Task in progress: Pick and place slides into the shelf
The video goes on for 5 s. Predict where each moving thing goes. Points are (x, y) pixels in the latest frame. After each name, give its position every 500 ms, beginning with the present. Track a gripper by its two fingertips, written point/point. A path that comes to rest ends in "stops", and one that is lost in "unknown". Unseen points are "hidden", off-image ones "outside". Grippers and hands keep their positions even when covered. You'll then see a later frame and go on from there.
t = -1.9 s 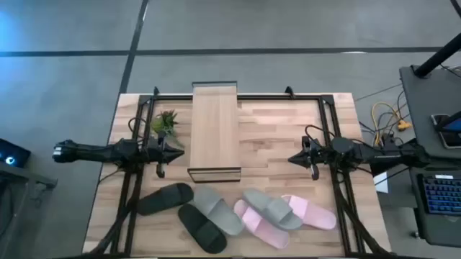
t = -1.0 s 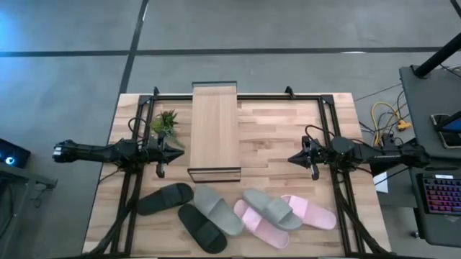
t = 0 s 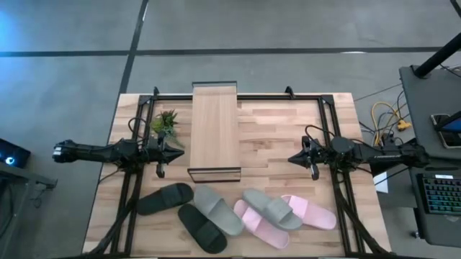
robot's right gripper: (288, 160)/(288, 160) (288, 158)/(288, 158) (289, 147)/(289, 147) (289, 149)/(288, 149) (293, 175)/(293, 175) (284, 181)/(284, 181) (271, 186)/(270, 184) (279, 202)/(275, 197) (277, 207)/(273, 202) (278, 212)/(276, 209) (284, 210)/(284, 210)

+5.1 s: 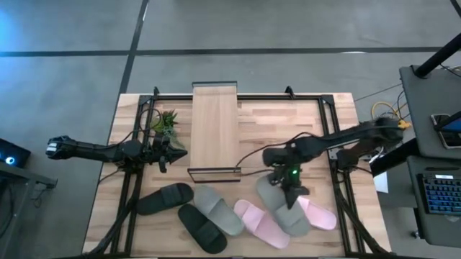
gray slide sandal: (283, 206) (258, 126) (216, 109) stops
robot's right gripper: (290, 209)/(290, 209) (260, 125)/(260, 125) (219, 100)/(219, 100) (222, 91)/(222, 92) (215, 97)/(215, 98) (215, 102)/(216, 102) (218, 101)/(224, 103) (240, 97)/(246, 96) (254, 87)/(256, 87) (249, 89)/(250, 89) (242, 100)/(243, 99)

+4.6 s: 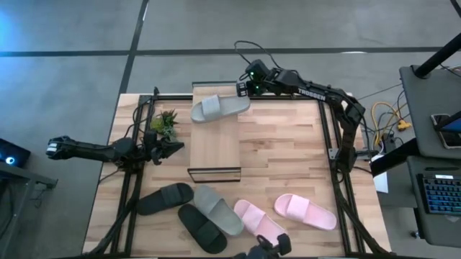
robot's left gripper: (184, 145)/(184, 145) (185, 145)/(185, 145) (184, 144)/(184, 144) (184, 141)/(184, 141) (185, 146)/(185, 146) (185, 155)/(185, 155) (177, 174)/(177, 174) (161, 183)/(161, 183) (158, 180)/(158, 180) stops
robot's right gripper: (247, 89)/(249, 89) (242, 100)/(244, 99) (255, 86)/(257, 86) (260, 115)/(264, 112) (261, 176)/(268, 172) (252, 216)/(258, 210) (239, 224)/(247, 223) (206, 215)/(212, 218) (198, 208)/(206, 211) (207, 214)/(215, 217) (207, 206)/(215, 209)

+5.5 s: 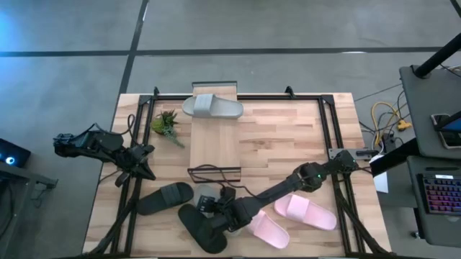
gray slide sandal: (218, 210) (218, 210) (223, 230) (225, 223) (228, 204) (231, 168) (221, 144) (209, 135) (209, 136) (214, 138) (216, 140)
black slide sandal: (202, 229) (202, 229) (200, 246) stops
robot's left gripper: (156, 179)/(156, 179) (156, 179)/(156, 179) (156, 179)/(156, 179) (156, 179)/(156, 179) (157, 177)/(157, 177) (160, 177)/(160, 177) (165, 171)/(165, 171) (167, 164)/(167, 164) (169, 155)/(169, 155) (174, 158)/(174, 158) (174, 157)/(174, 157)
robot's right gripper: (207, 200)/(213, 202) (211, 206)/(211, 206) (215, 228)/(215, 228) (219, 228)/(220, 228) (224, 202)/(225, 202) (228, 168)/(228, 168) (217, 139)/(218, 139) (205, 141)/(205, 141) (202, 136)/(203, 136) (207, 136)/(209, 135) (218, 131)/(224, 130)

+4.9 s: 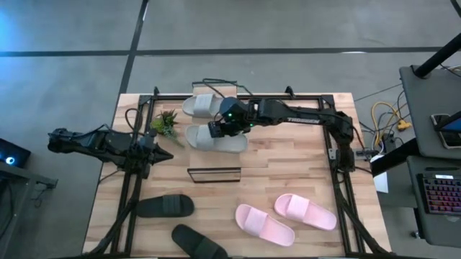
robot's left gripper: (174, 157)/(174, 157) (177, 156)/(177, 156) (187, 147)/(187, 147) (190, 112)/(190, 112) (190, 100)/(190, 100) (195, 108)/(195, 108) (188, 106)/(188, 106) (178, 126)/(178, 126) (178, 132)/(178, 132) (180, 134)/(180, 134) (183, 130)/(183, 130)
robot's right gripper: (214, 133)/(219, 133) (232, 124)/(235, 124) (234, 106)/(234, 106) (236, 100)/(236, 100) (237, 103)/(237, 103) (240, 105)/(240, 105) (250, 112)/(250, 112) (254, 143)/(254, 143) (248, 152)/(248, 152) (246, 146)/(246, 146) (247, 138)/(247, 138)

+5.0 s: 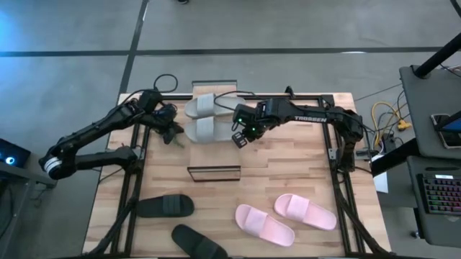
pink slide sandal: (305, 212) (305, 212) (305, 212) (305, 212) (305, 212) (305, 212) (304, 211) (298, 203) (293, 184) (287, 168) (281, 151)
robot's left gripper: (183, 130)/(183, 130) (183, 127)/(183, 127) (178, 125)/(178, 125) (172, 131)/(172, 131) (166, 133)/(166, 133) (169, 134)/(169, 134) (168, 134)/(168, 134) (168, 134)/(168, 134) (169, 134)/(169, 134) (172, 131)/(172, 131) (174, 127)/(174, 127)
robot's right gripper: (247, 138)/(247, 138) (246, 137)/(246, 137) (247, 136)/(247, 136) (264, 154)/(264, 154) (286, 194)/(287, 194) (294, 211)/(302, 210) (297, 221)/(306, 219) (286, 204)/(293, 204) (281, 178)/(281, 178) (280, 156)/(280, 156) (276, 150)/(276, 150)

